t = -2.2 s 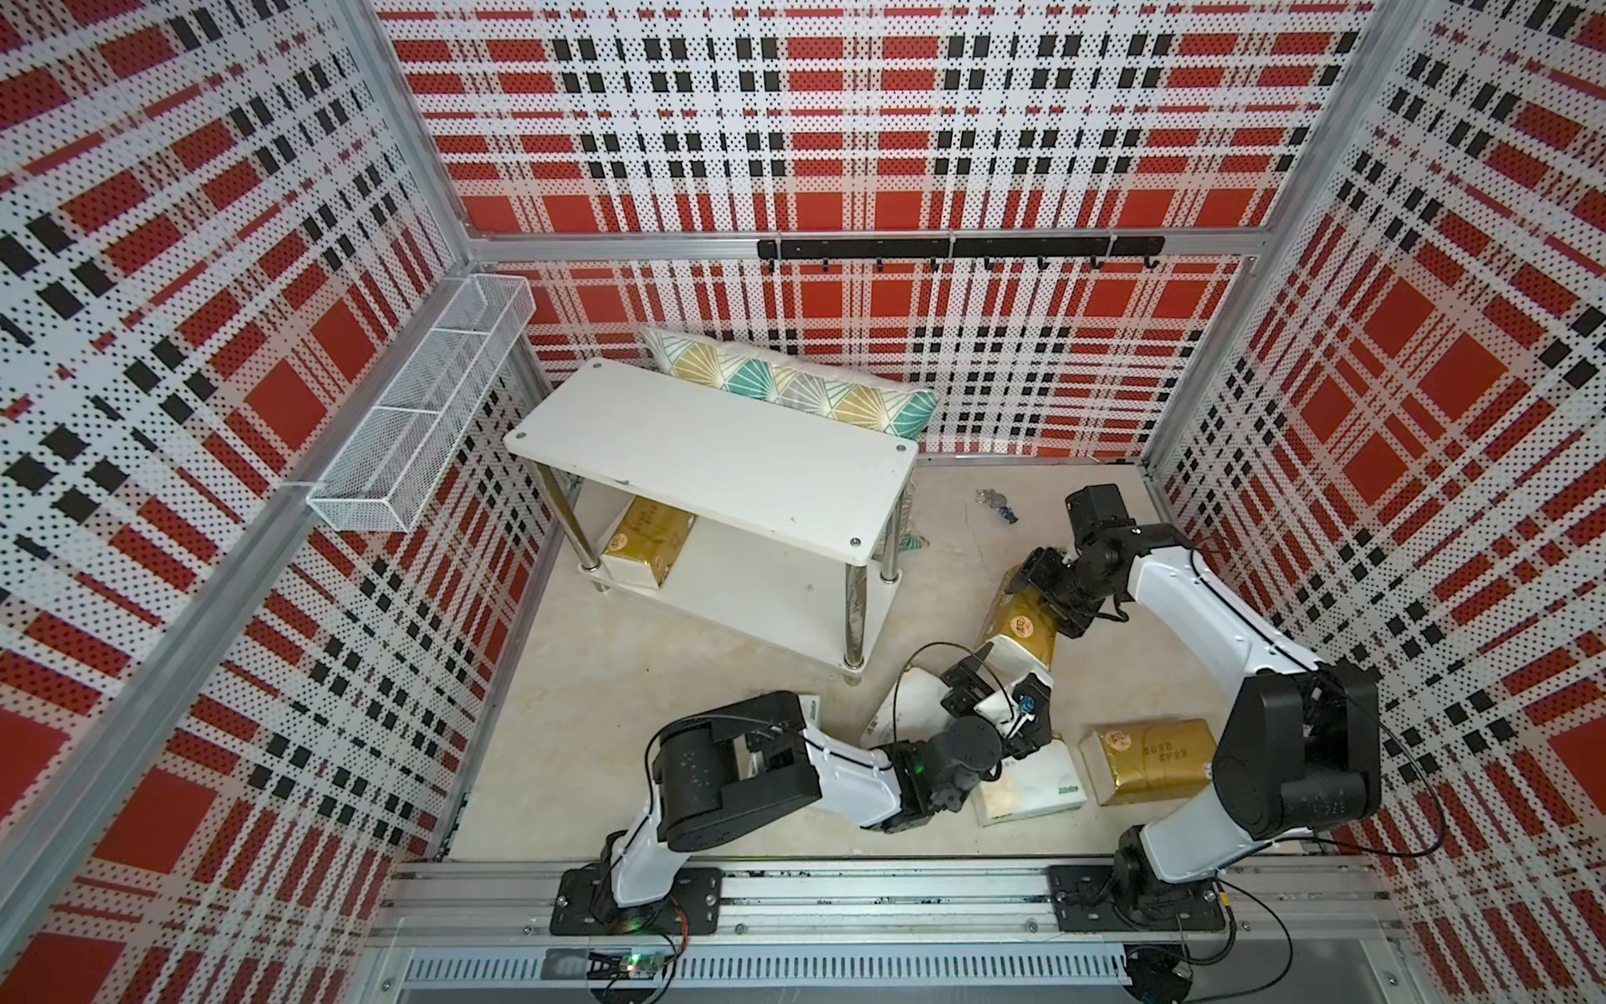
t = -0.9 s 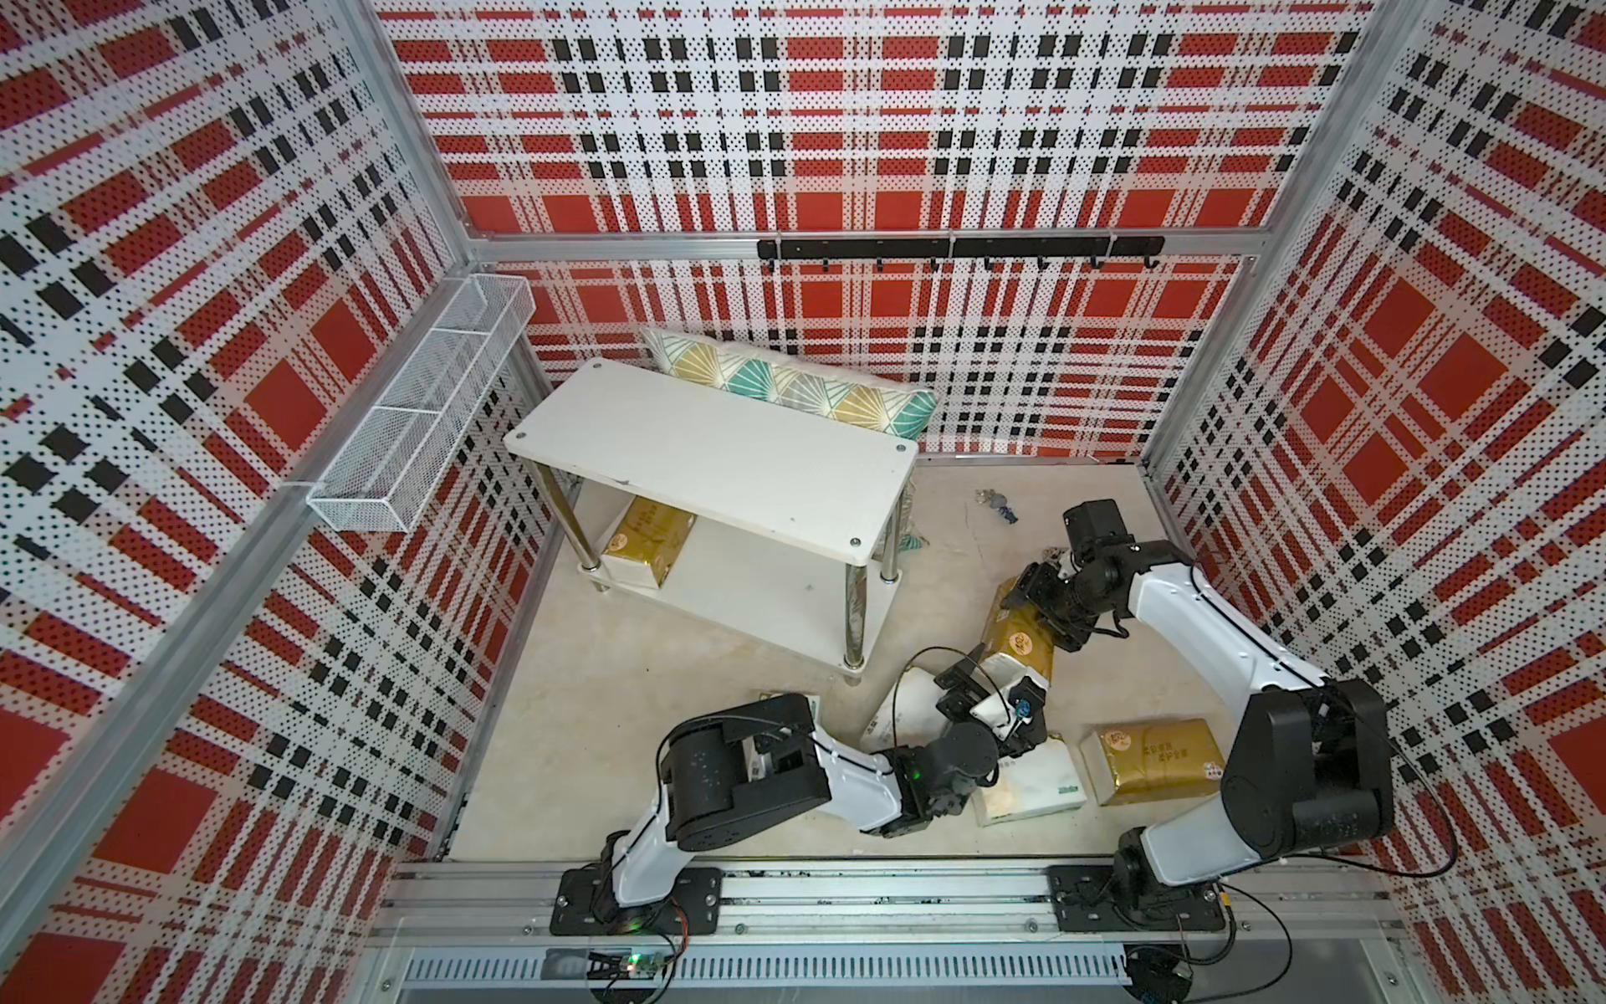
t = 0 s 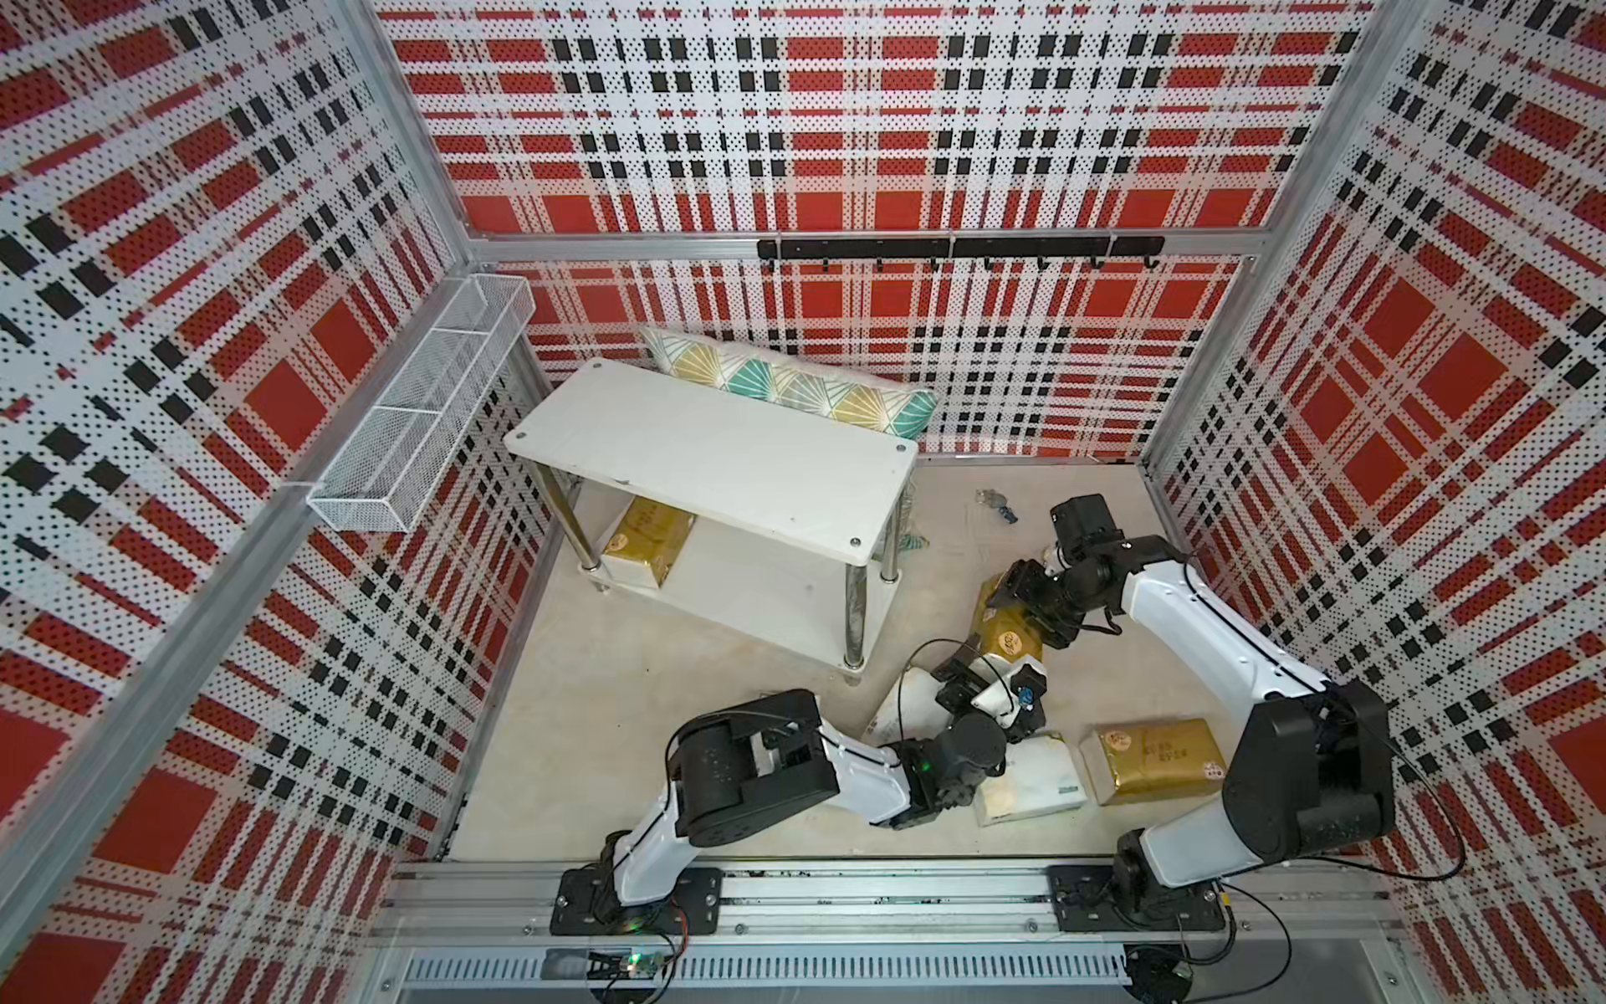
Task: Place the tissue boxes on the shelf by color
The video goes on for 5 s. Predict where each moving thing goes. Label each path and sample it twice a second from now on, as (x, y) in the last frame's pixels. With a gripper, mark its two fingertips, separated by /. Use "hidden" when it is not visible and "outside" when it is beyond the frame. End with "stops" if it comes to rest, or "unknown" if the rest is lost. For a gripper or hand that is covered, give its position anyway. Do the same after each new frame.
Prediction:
gold tissue pack: (1009, 630) (1004, 635) (1004, 635) (999, 640) (980, 655) (961, 664) (947, 661) (893, 657) (807, 652) (743, 622) (726, 590)
robot's left gripper: (976, 638)/(1032, 679) (973, 634)/(1028, 675) (977, 637)/(1026, 675) (970, 644)/(1019, 682) (955, 639)/(1010, 678) (945, 637)/(999, 671) (935, 616)/(993, 648) (860, 638)/(915, 666) (770, 638)/(827, 654) (698, 621)/(754, 617) (689, 580)/(741, 578)
robot's right gripper: (988, 603)/(1023, 632) (983, 612)/(1019, 641) (981, 611)/(1022, 643) (989, 595)/(1038, 634) (1029, 568)/(1077, 609) (1028, 568)/(1076, 607) (1026, 580)/(1076, 616) (1023, 582)/(1072, 617) (1017, 582)/(1064, 616) (995, 586)/(1043, 616) (982, 587)/(1029, 616)

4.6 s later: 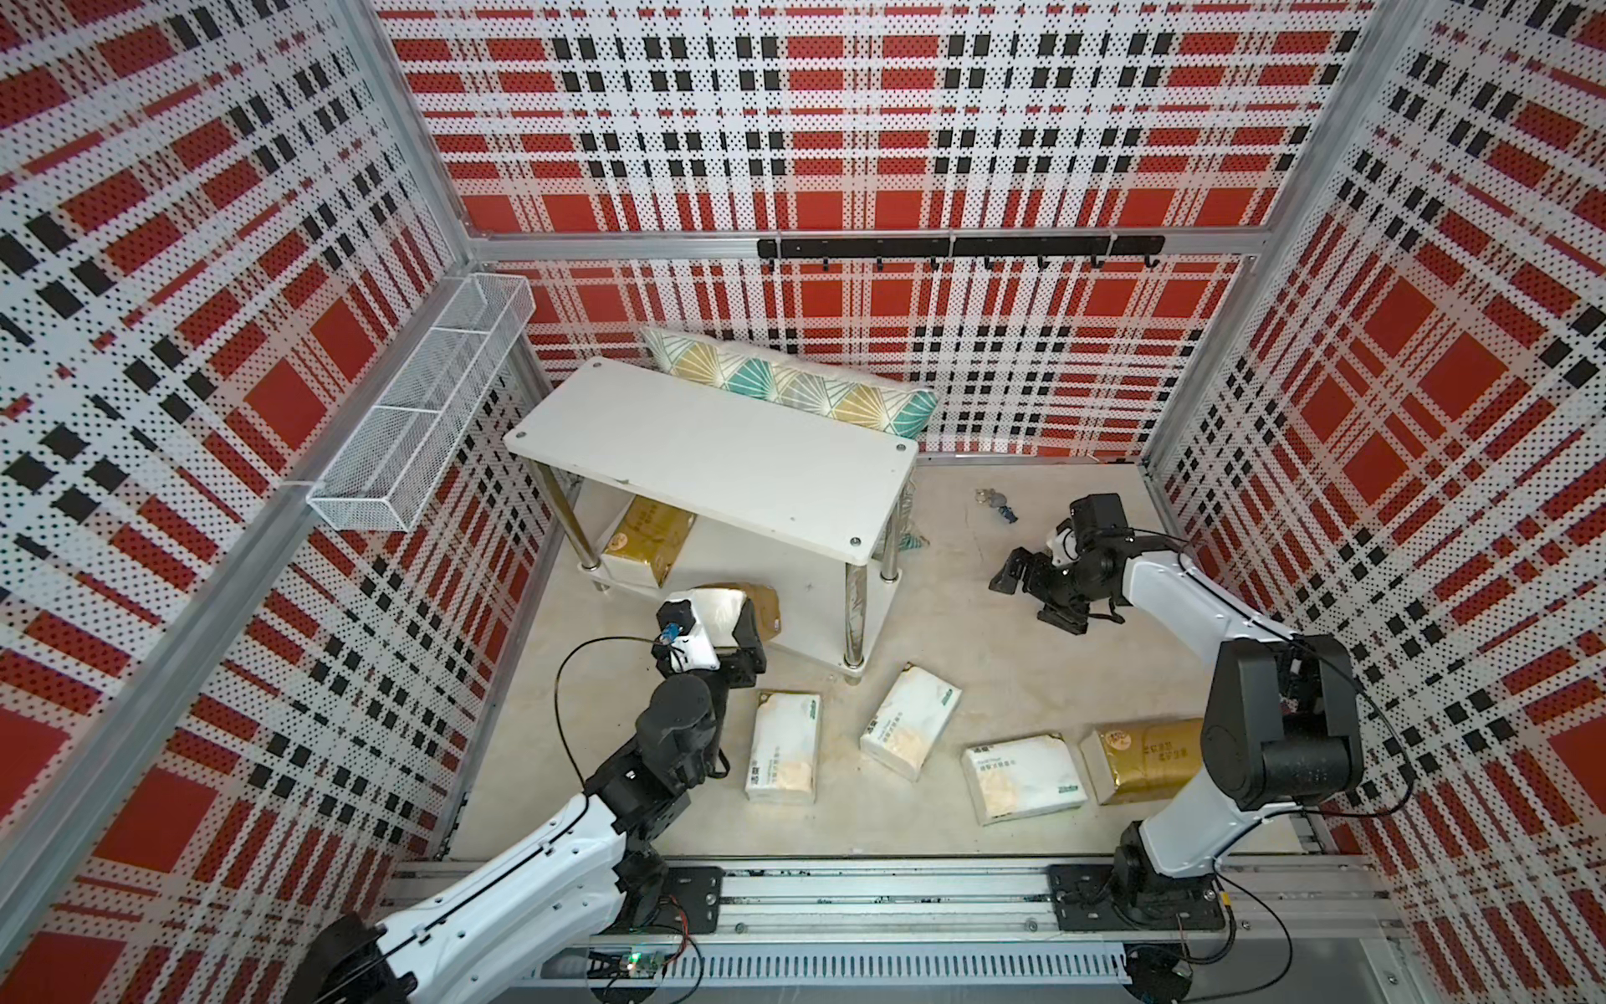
gold tissue pack: (728, 612) (725, 582) (728, 573) stops
robot's left gripper: (696, 610)/(750, 605) (695, 574)/(747, 574) (694, 566)/(744, 568) (703, 559)/(752, 559) (706, 575)/(759, 575) (705, 592)/(757, 590) (705, 583)/(752, 584) (701, 585)/(750, 588) (701, 594)/(753, 598) (685, 595)/(742, 600) (707, 593)/(756, 604)
robot's right gripper: (991, 586)/(1039, 616) (977, 591)/(1023, 620) (973, 592)/(1019, 620) (968, 584)/(1014, 612) (961, 581)/(1007, 608) (958, 581)/(1003, 608) (956, 573)/(1001, 599) (951, 569)/(996, 595) stops

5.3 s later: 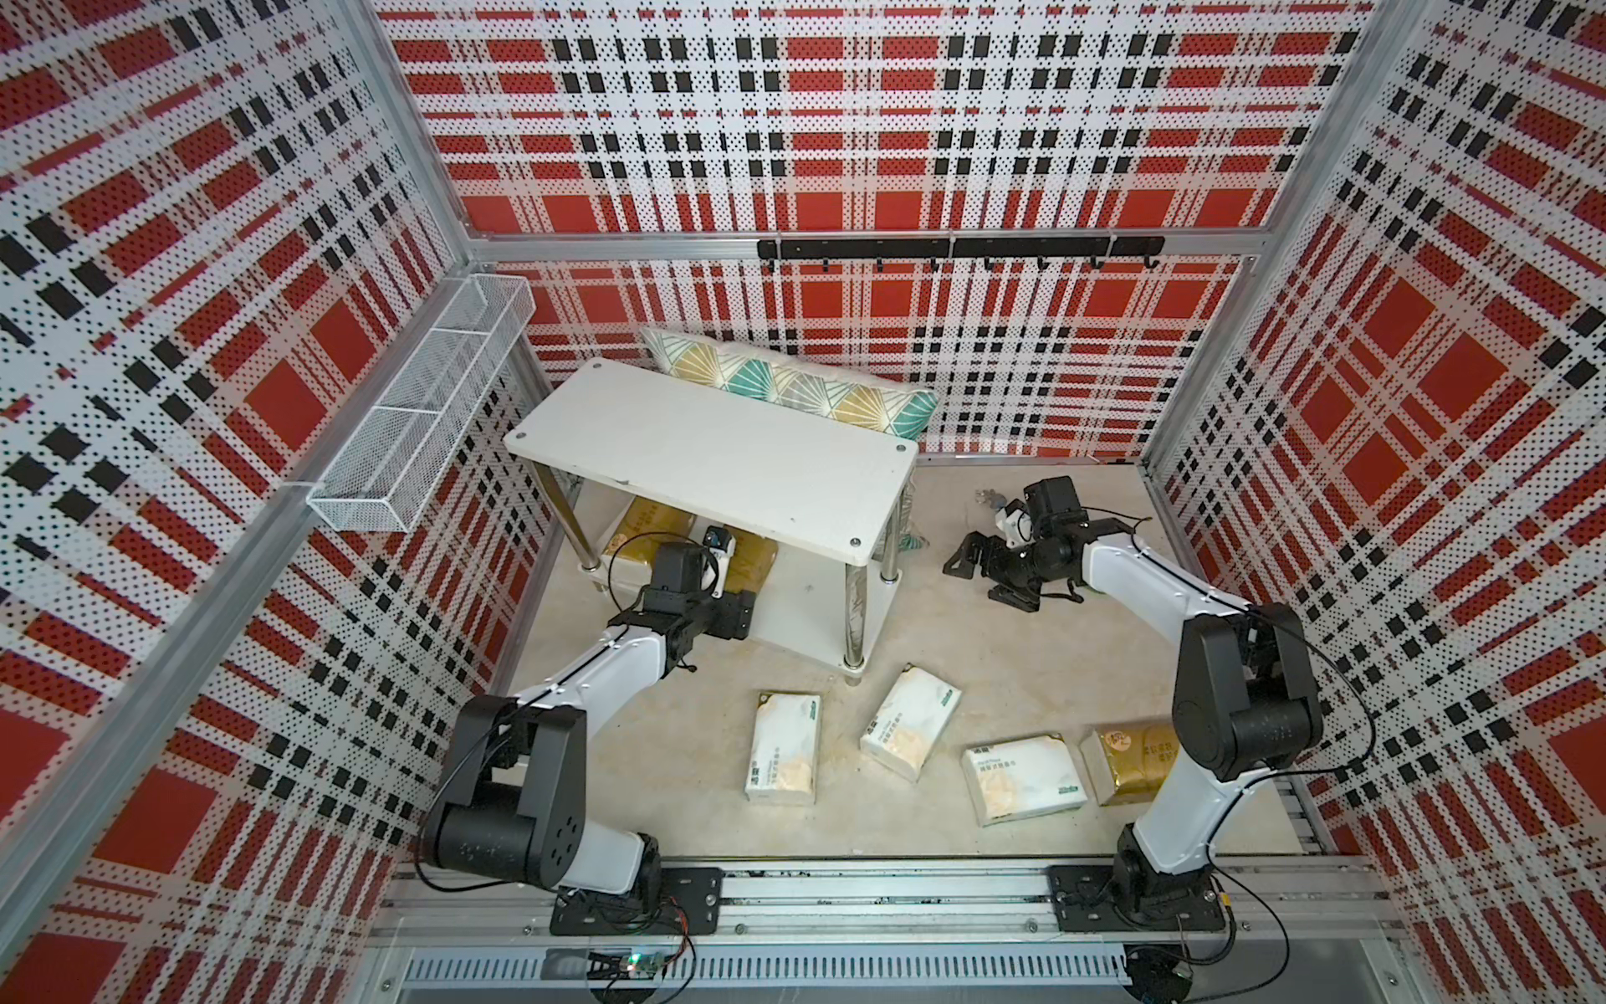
robot's left gripper: (703, 591)/(752, 604) (699, 583)/(754, 598) (695, 574)/(752, 588) (692, 565)/(750, 580) (687, 555)/(747, 568) (648, 560)/(708, 565) (615, 577)/(677, 575) (608, 588)/(670, 581) (605, 584)/(666, 574) stops

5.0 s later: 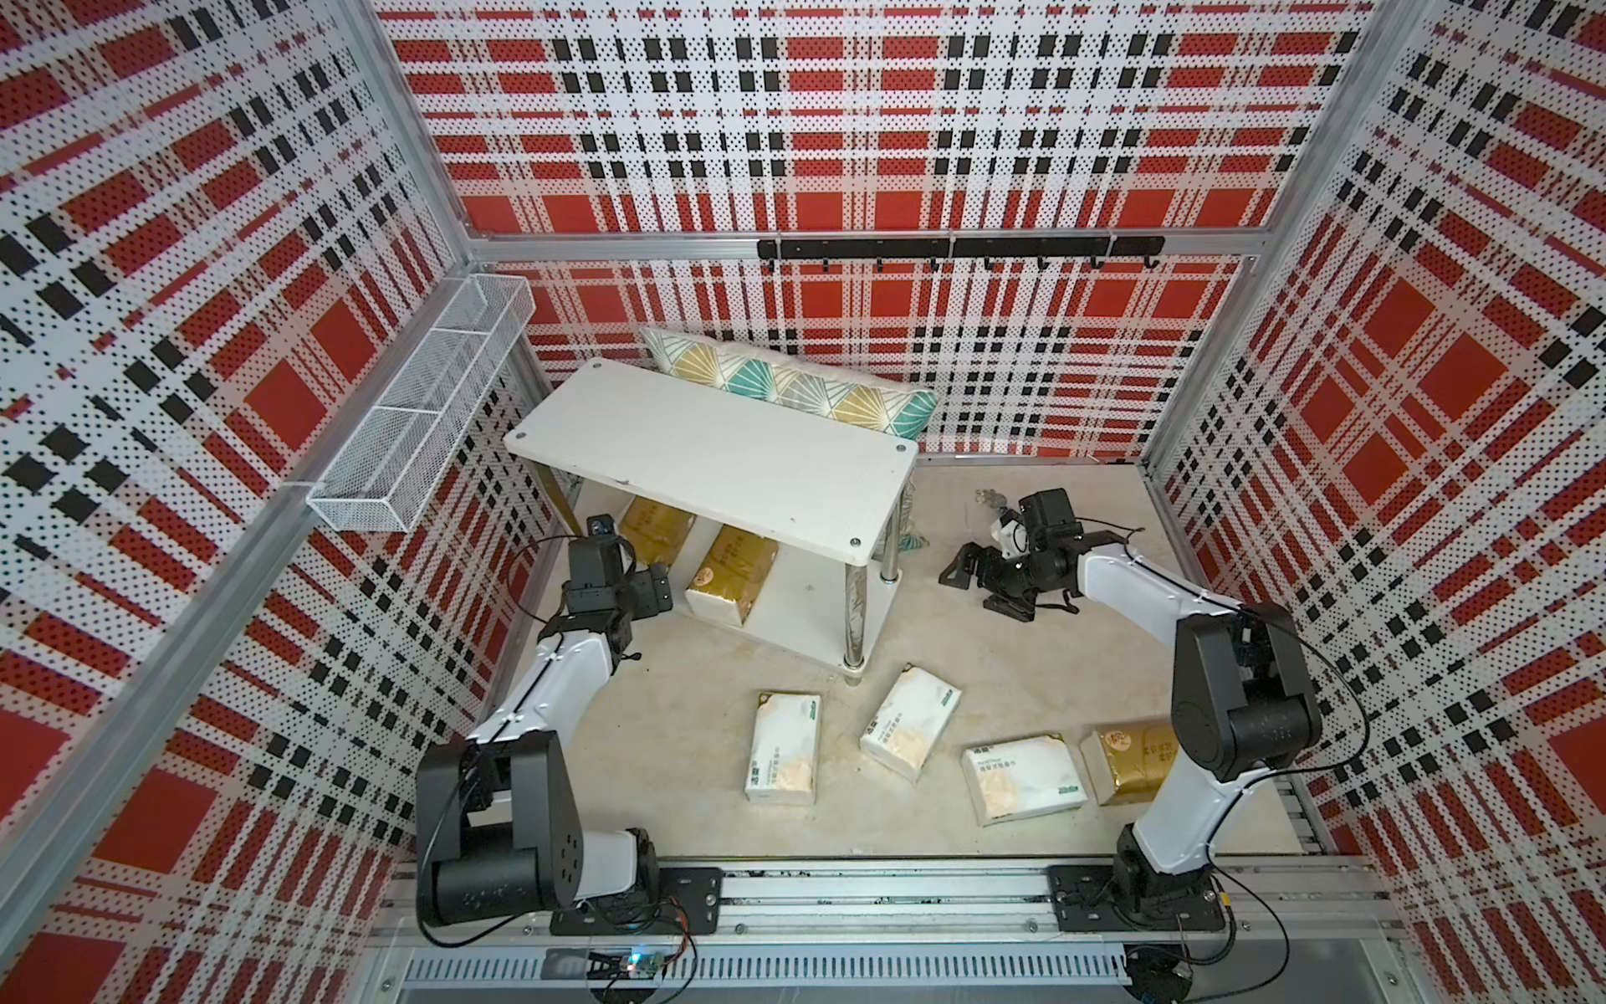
robot's left gripper: (596, 591)/(655, 578) (594, 590)/(653, 576) (590, 590)/(648, 575) (602, 575)/(662, 562) (635, 584)/(699, 577) (720, 610)/(782, 614) (789, 645)/(850, 661) (799, 638)/(859, 654) stops
robot's right gripper: (940, 580)/(984, 605) (940, 581)/(984, 605) (940, 583)/(984, 608) (940, 583)/(984, 608) (949, 569)/(996, 592) (1019, 560)/(1076, 588) (1122, 613)/(1180, 667) (1146, 703)/(1197, 768) (1153, 720)/(1202, 786) (1149, 732)/(1195, 797) (1147, 724)/(1184, 775)

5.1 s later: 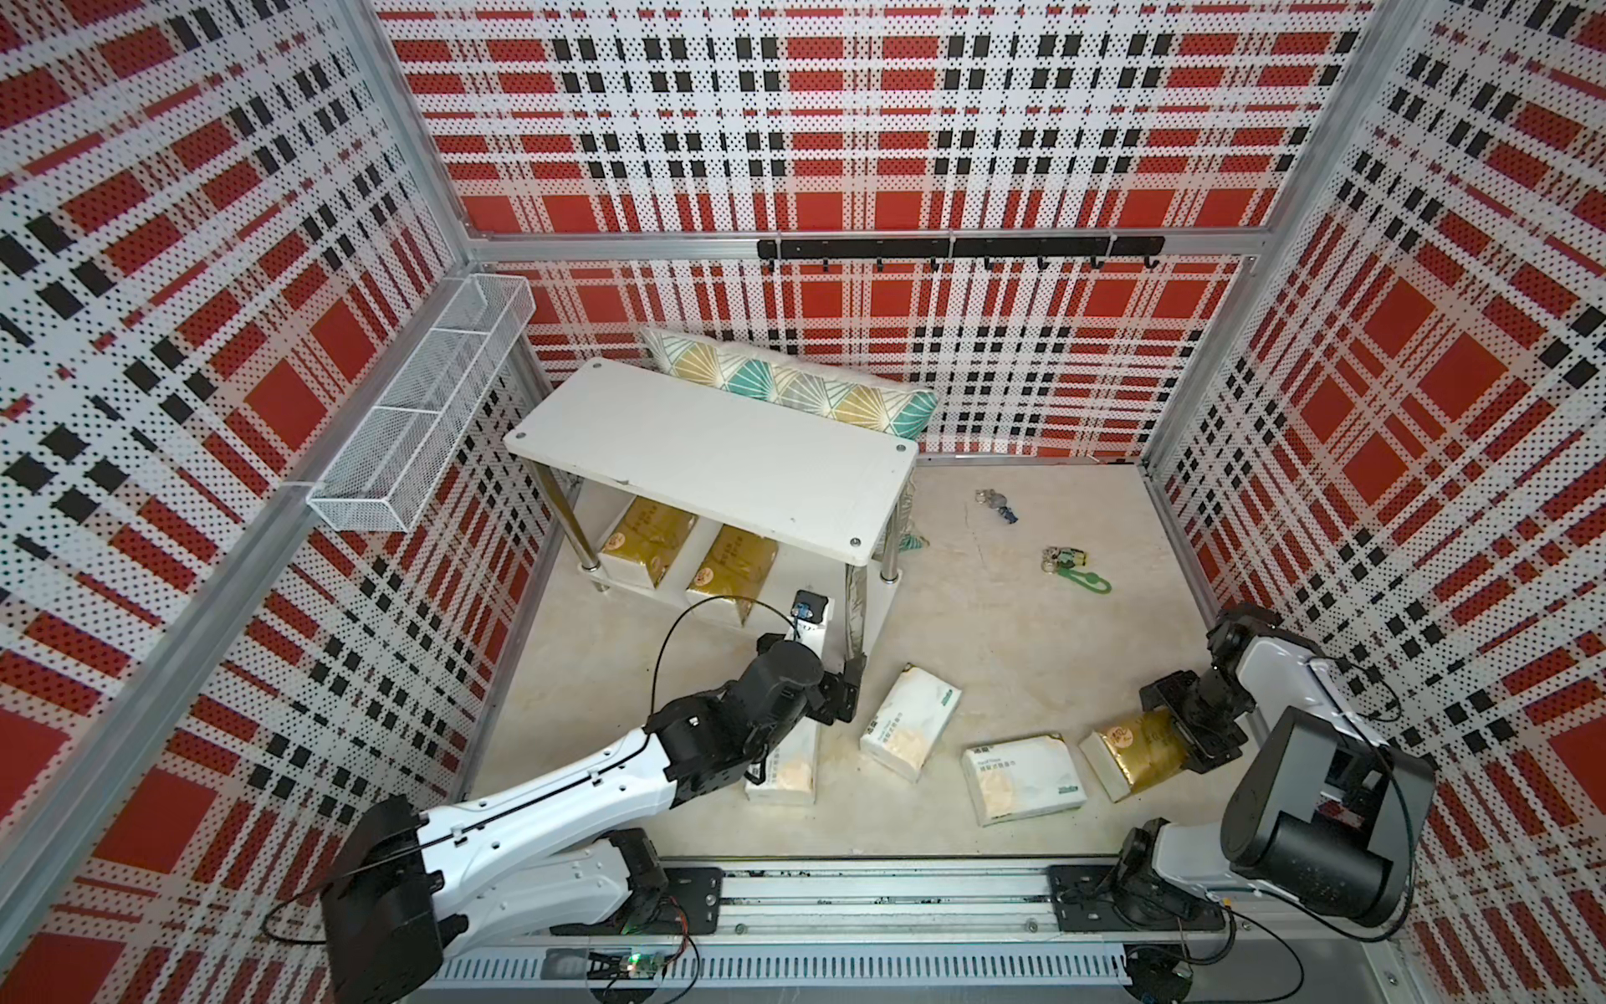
gold tissue pack: (1147, 748) (1132, 673) (1086, 647) (1044, 641) (1024, 643) (1021, 644) (1019, 645) (1019, 643) (1021, 639) (1019, 635) (1007, 647)
robot's left gripper: (806, 641)/(864, 662) (847, 663)/(901, 703) (911, 663)/(960, 716) (958, 659)/(1005, 718) (980, 638)/(1025, 698) (979, 628)/(1024, 686) (981, 623)/(1021, 680) (991, 623)/(1027, 674) (993, 631)/(1023, 675) (983, 631)/(1016, 676) (965, 633)/(1008, 677)
robot's right gripper: (1149, 718)/(1184, 768) (1146, 633)/(1183, 673) (1074, 604)/(1110, 639) (1042, 607)/(1073, 644) (1027, 605)/(1056, 643) (1026, 604)/(1054, 642) (1021, 606)/(1049, 643) (1015, 607)/(1045, 644) (1007, 599)/(1050, 652) (1045, 583)/(1088, 637) (1081, 575)/(1130, 623)

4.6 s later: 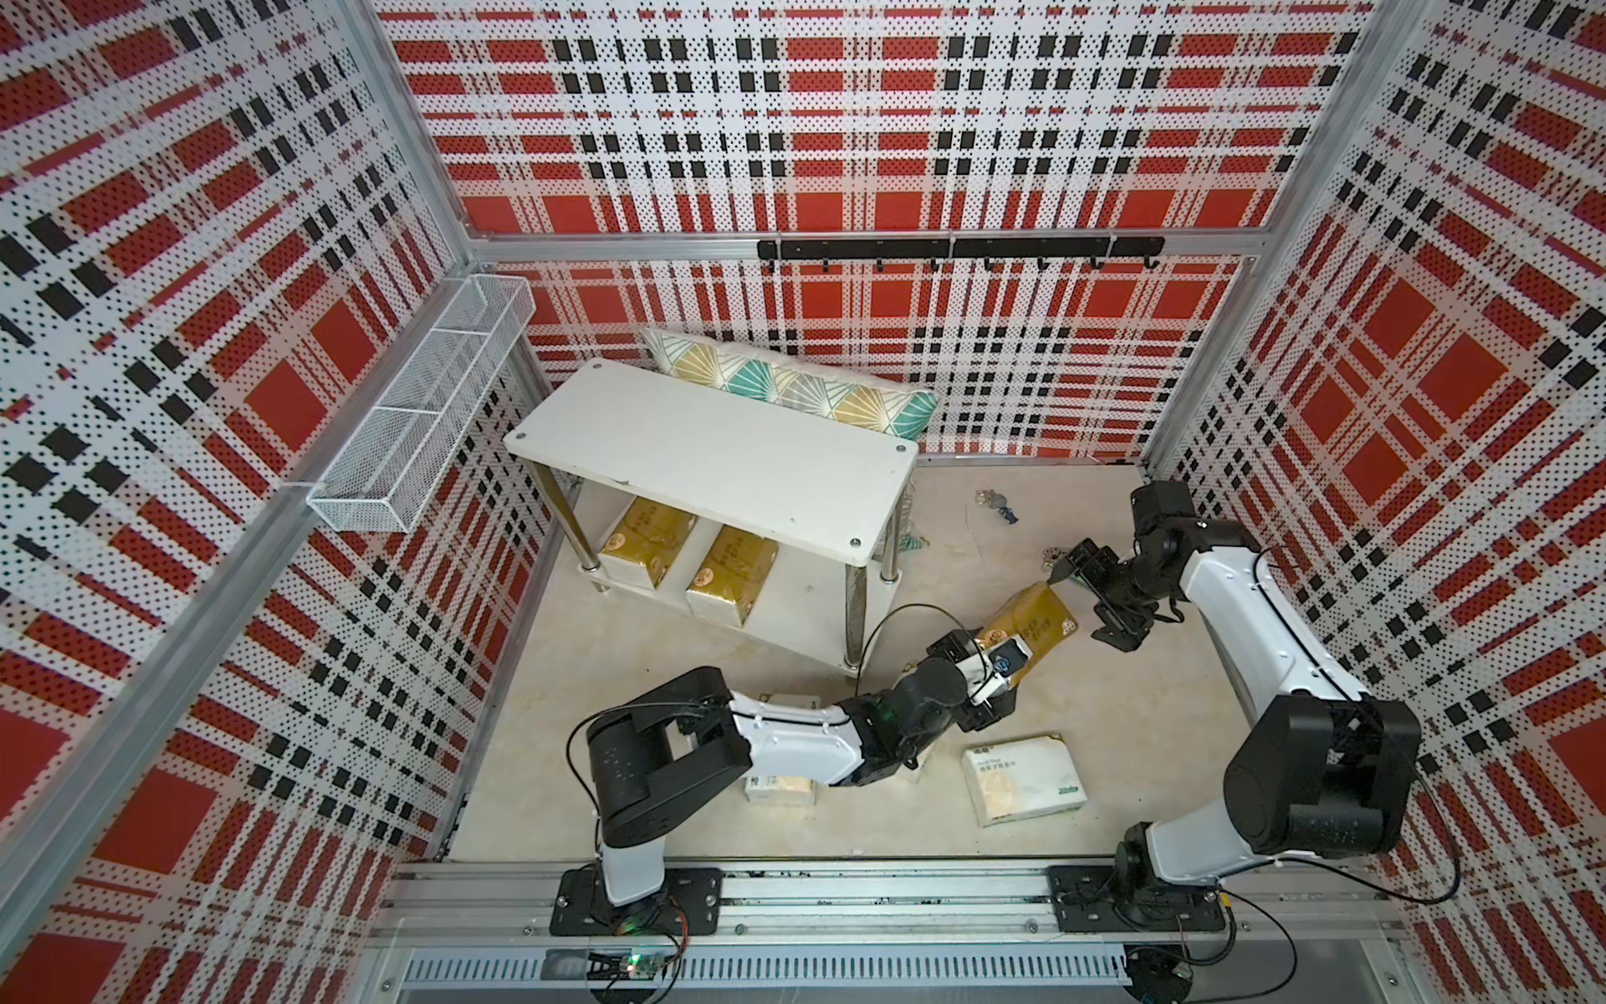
gold tissue pack: (1019, 635) (1005, 649) (936, 650) (900, 656) (867, 671) (818, 663) (782, 641) (798, 627) (807, 624) (814, 616) (821, 607)
robot's left gripper: (981, 630)/(1015, 674) (958, 645)/(1002, 690) (889, 660)/(935, 696) (861, 672)/(907, 700) (826, 683)/(874, 705) (778, 681)/(830, 697) (739, 653)/(791, 664) (762, 637)/(810, 650) (775, 642)/(821, 654) (783, 638)/(829, 650) (793, 626)/(838, 641)
robot's right gripper: (1052, 581)/(1096, 634) (1081, 575)/(1130, 623) (1078, 567)/(1125, 614) (1069, 565)/(1114, 612) (1061, 563)/(1104, 609) (1054, 556)/(1095, 602) (1039, 552)/(1080, 597) (1028, 551)/(1068, 596) stops

